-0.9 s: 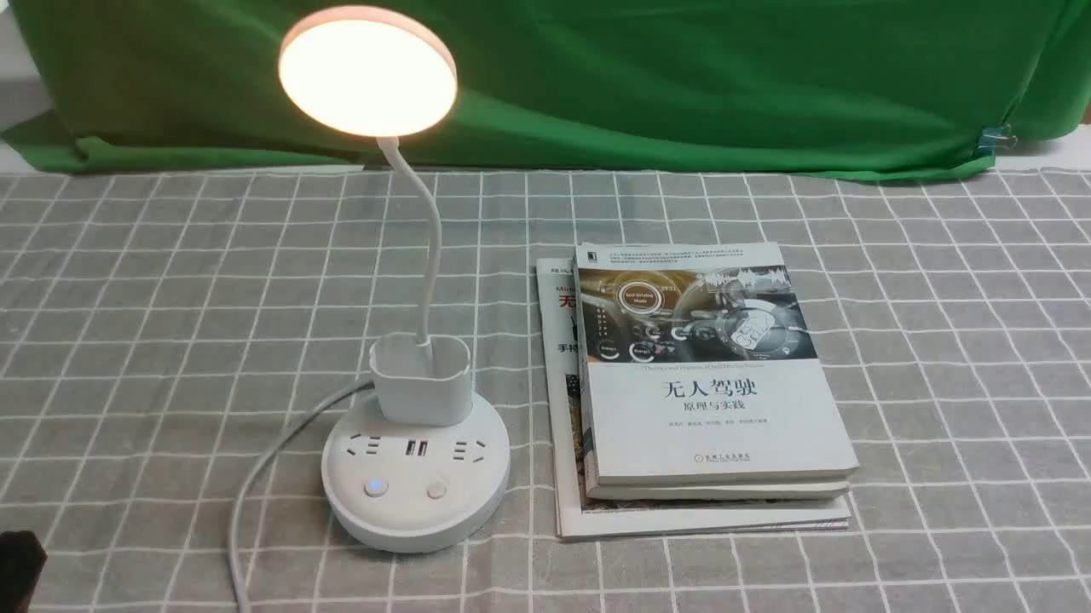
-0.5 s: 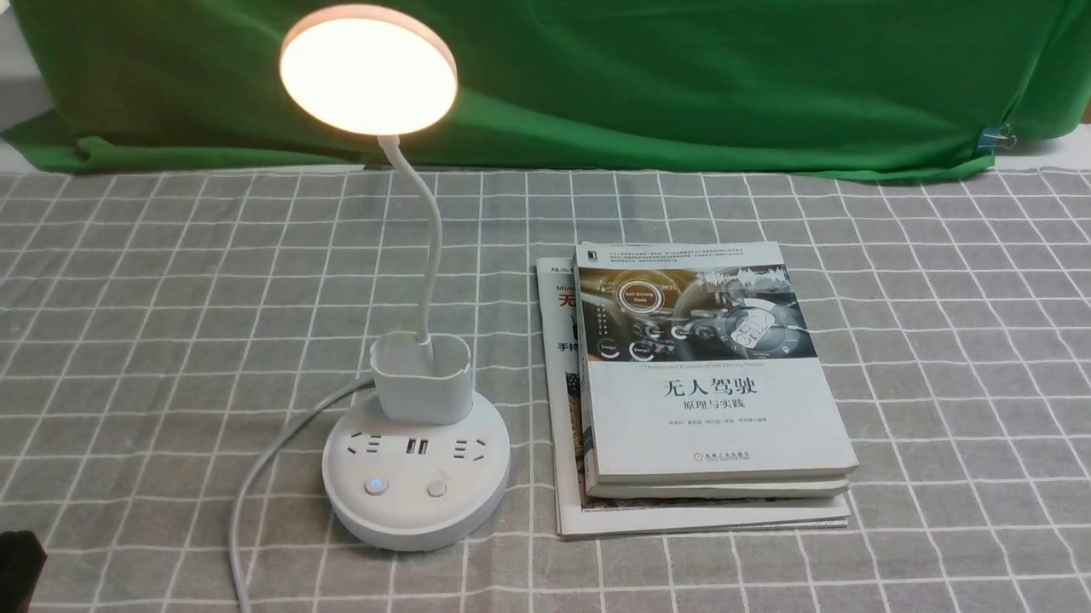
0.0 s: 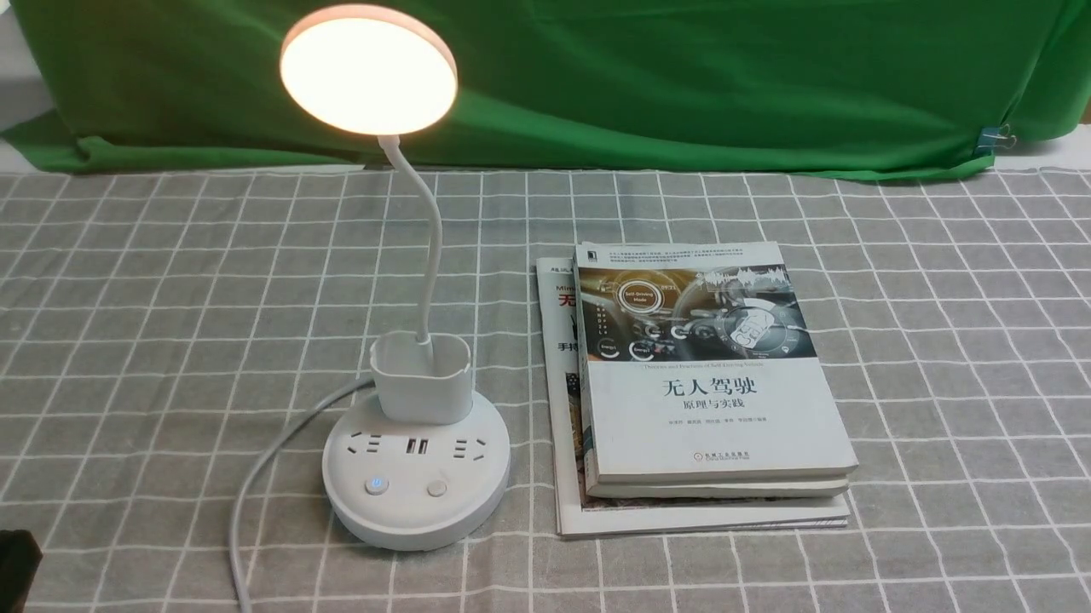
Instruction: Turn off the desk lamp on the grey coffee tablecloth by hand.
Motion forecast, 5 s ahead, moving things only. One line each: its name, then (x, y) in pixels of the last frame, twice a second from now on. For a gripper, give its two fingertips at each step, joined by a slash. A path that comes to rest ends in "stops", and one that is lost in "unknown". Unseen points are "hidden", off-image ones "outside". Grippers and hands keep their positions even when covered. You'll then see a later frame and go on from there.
robot's left gripper: (29, 572)/(29, 572) outside (60, 482)/(61, 482) (287, 546)/(287, 546) (434, 498)/(435, 498) (444, 494)/(444, 494) (444, 501)/(444, 501) (445, 488)/(446, 488) (445, 501)/(445, 501) (443, 475)/(443, 476) (452, 506)/(453, 506)

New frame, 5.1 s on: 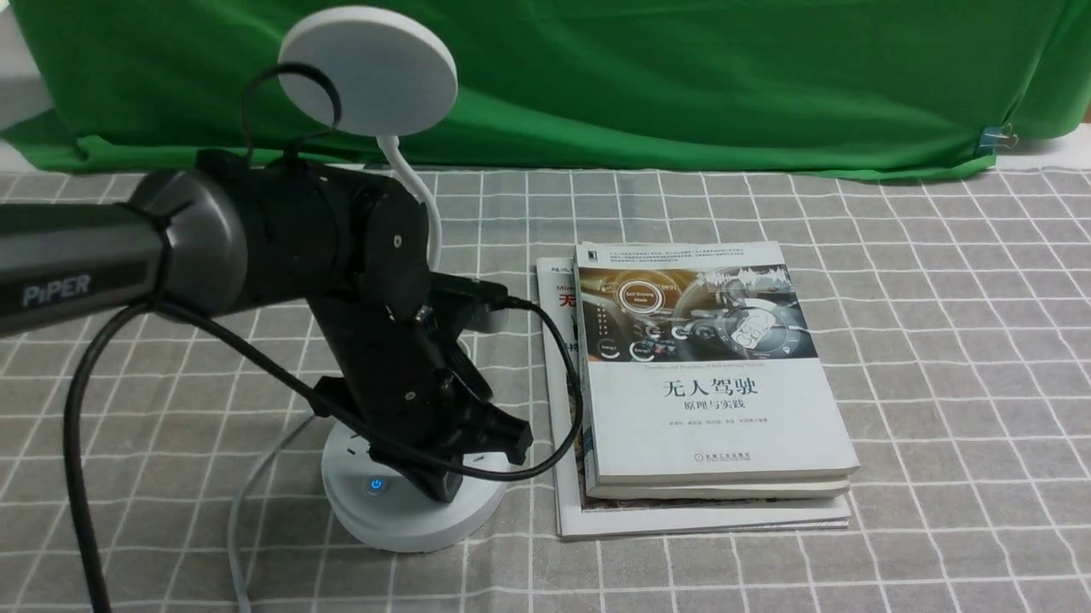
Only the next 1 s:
robot's left gripper: (452, 505)/(453, 505) (384, 485)/(385, 485) (294, 491)/(297, 492)

